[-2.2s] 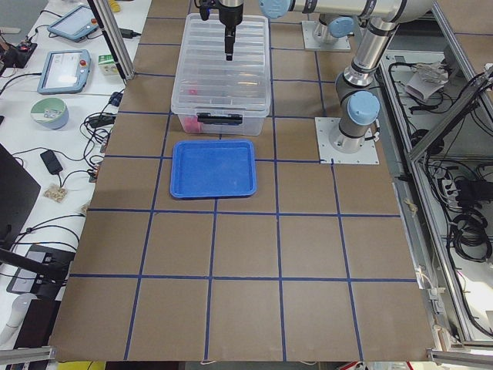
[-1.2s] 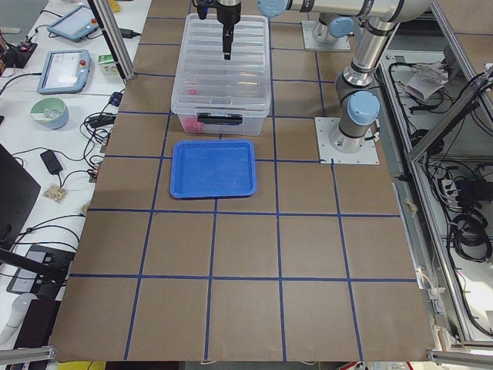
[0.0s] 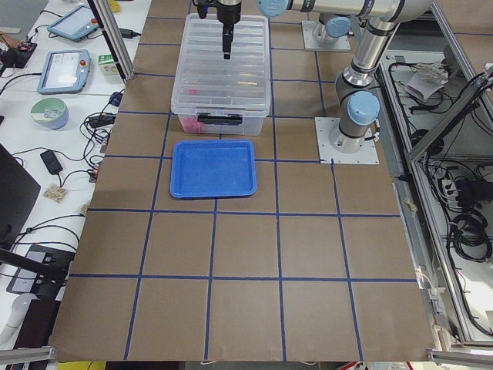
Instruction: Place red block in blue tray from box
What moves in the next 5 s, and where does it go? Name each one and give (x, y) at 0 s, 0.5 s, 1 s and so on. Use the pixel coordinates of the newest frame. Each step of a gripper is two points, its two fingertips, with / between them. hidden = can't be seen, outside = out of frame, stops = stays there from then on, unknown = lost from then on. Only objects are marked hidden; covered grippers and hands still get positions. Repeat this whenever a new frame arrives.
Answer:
clear plastic box lid: (223, 62) (223, 61) (223, 59) (224, 56) (224, 51) (225, 45) (225, 41) (226, 37) (226, 35) stops
robot's left gripper: (227, 59)/(228, 44) (227, 60)/(228, 44) (227, 60)/(229, 45) (228, 60)/(229, 45) (228, 60)/(229, 45) (228, 61)/(229, 45) (228, 61)/(229, 45) (228, 61)/(230, 45) (228, 61)/(230, 45) (228, 63)/(230, 47) (230, 74)/(226, 58)
robot's right gripper: (231, 0)/outside (226, 16)/(226, 6) (226, 21)/(226, 11) (226, 18)/(226, 6) (225, 11)/outside (226, 6)/outside (226, 2)/outside outside outside stops

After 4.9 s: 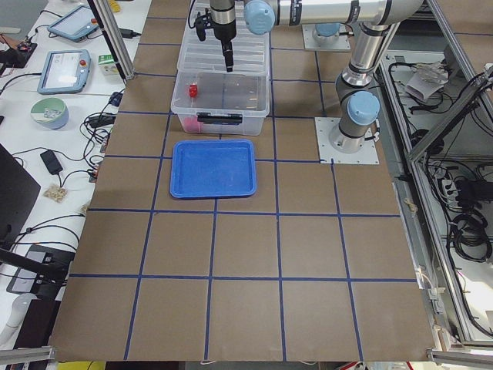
robot's left gripper: (229, 71)/(227, 56) (231, 90)/(225, 76) (233, 98)/(226, 84) (234, 107)/(227, 93) (234, 111)/(226, 97) (235, 116)/(227, 103) (233, 119)/(227, 107) (231, 121)/(227, 111) (227, 121)/(226, 115) (224, 115)/(222, 110) (224, 104)/(223, 98)

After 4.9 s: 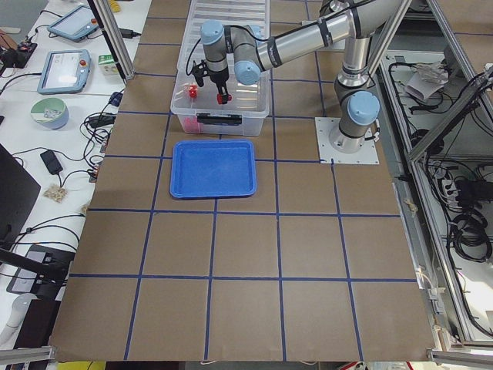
clear plastic box lid: (226, 32) (226, 32) (226, 32) (226, 32) (226, 32) (226, 32) (226, 32) (226, 34) (225, 38) (225, 45) (224, 54)
red block: (223, 99) (218, 86) (215, 116) (212, 151) (212, 160) (213, 168) (213, 172) stops
robot's left gripper: (225, 105)/(223, 99) (217, 92)/(216, 86) (210, 120)/(210, 113) (211, 158)/(212, 151) (214, 175)/(214, 167) (210, 172)/(211, 154) (204, 117)/(205, 98) (217, 63)/(221, 46) (229, 62)/(233, 47) (229, 67)/(231, 51) (229, 67)/(230, 51)
robot's right gripper: outside outside outside outside outside outside outside outside outside (237, 7)/outside (236, 16)/(236, 5)

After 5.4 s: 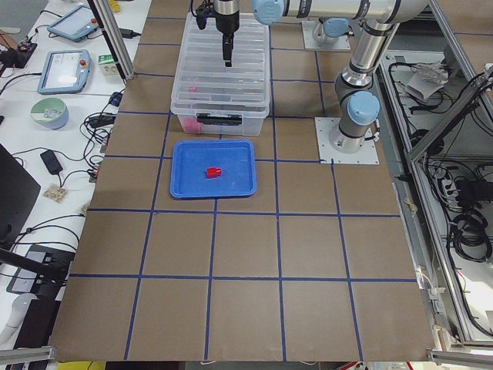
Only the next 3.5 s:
robot's right gripper: (235, 17)/(235, 7) (233, 4)/outside outside outside outside stops

